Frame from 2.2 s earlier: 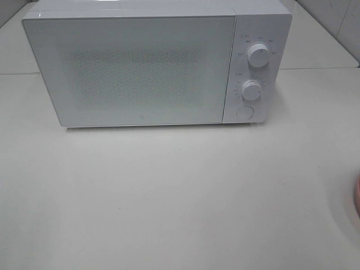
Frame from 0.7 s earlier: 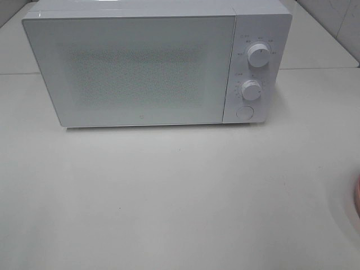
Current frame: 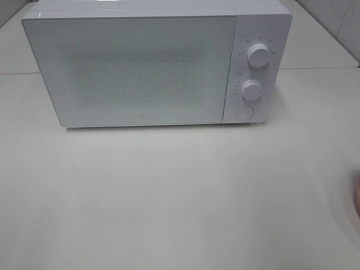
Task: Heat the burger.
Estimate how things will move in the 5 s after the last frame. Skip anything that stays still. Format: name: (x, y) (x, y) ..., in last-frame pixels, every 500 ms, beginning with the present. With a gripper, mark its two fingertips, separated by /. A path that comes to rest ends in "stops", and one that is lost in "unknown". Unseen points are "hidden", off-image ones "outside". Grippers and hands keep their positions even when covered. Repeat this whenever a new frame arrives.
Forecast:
black robot gripper: outside (353, 76)/(355, 66) (325, 92)/(326, 83) (289, 110)/(290, 101) (261, 116)/(262, 107) (263, 110)/(265, 103) (277, 109)/(275, 101) (276, 117)/(274, 110) (269, 133)/(268, 127) (256, 129)/(255, 124) (252, 122)/(251, 118)

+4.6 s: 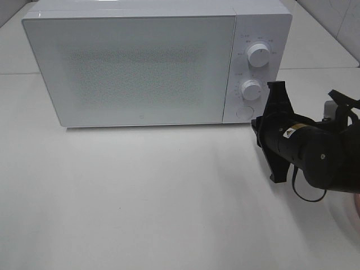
white microwave door: (135, 70) (135, 70) (135, 70) (135, 70) (135, 70) (135, 70) (130, 86) (110, 112) (92, 127) (85, 132) (85, 132)
black robot gripper: (253, 126)/(252, 121) (252, 121)/(251, 117) (251, 117)/(250, 112) (246, 114)/(246, 110) (244, 114)/(243, 109) (243, 114)/(242, 109) (242, 114)/(241, 109) (241, 114)/(240, 110) (242, 112)/(241, 107) (241, 107)/(241, 102) (237, 99)/(239, 94)

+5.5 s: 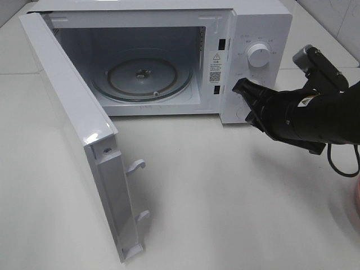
black robot gripper: (233, 91)/(236, 87) (250, 128)/(262, 122) (266, 165)/(288, 157) (287, 197)/(314, 188) (324, 213)/(343, 203) (343, 224)/(359, 214) (331, 229)/(357, 218) (335, 226)/(354, 218) (347, 222)/(356, 215) (359, 218)/(359, 213) (359, 209)/(359, 204)

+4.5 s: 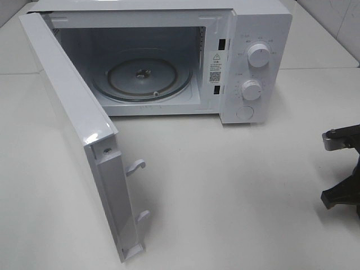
pink plate: hidden hidden hidden hidden hidden (355, 162) (345, 156) (331, 150) (306, 144) (281, 139) (255, 137)
burger: hidden hidden hidden hidden hidden hidden hidden (313, 126) (289, 123) (264, 119) (232, 121)
black robot gripper: (359, 218)/(359, 213) (359, 209)/(359, 204) (359, 191)/(359, 186) (359, 190)/(359, 184) (355, 186)/(358, 179) (347, 183)/(351, 177) (337, 179)/(340, 171) (327, 174)/(329, 165) (314, 169)/(317, 160) (302, 164)/(304, 154) (280, 160)/(282, 150)

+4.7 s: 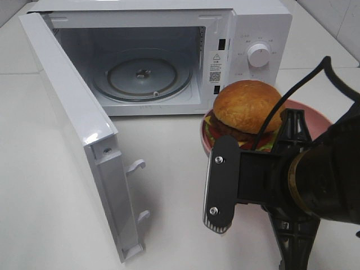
pink plate: (268, 138) (246, 136) (225, 133) (206, 119) (202, 119) (192, 116) (194, 106) (191, 103) (176, 108) (162, 107) (151, 98)
burger: (246, 120) (223, 121) (199, 122) (182, 107) (180, 109) (170, 105) (174, 93) (172, 91) (158, 98) (143, 98) (133, 89)
black robot gripper: (290, 163)/(292, 153) (273, 158)/(276, 148) (256, 152)/(259, 142) (242, 136)/(245, 126) (244, 135)/(246, 125) (237, 131)/(240, 121) (240, 120)/(243, 110) (235, 117)/(238, 107) (213, 120)/(216, 111) (194, 118)/(197, 109) (179, 108)/(182, 100)

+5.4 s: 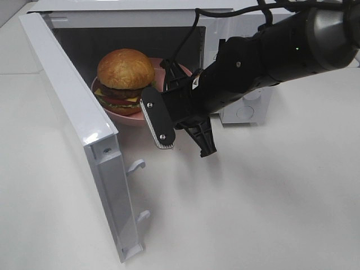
pink plate: (143, 92) (139, 85) (134, 79) (139, 70) (142, 68) stops
burger: (125, 82) (122, 76) (118, 69) (123, 59) (125, 57) stops
black robot gripper: (166, 102)/(169, 94) (160, 94)/(163, 87) (154, 87)/(156, 80) (156, 79)/(158, 73) (156, 78)/(158, 71) (157, 79)/(159, 70) (160, 83)/(163, 68) (168, 96)/(170, 67) (181, 111)/(184, 75) (201, 119)/(205, 91) (220, 127)/(225, 107)

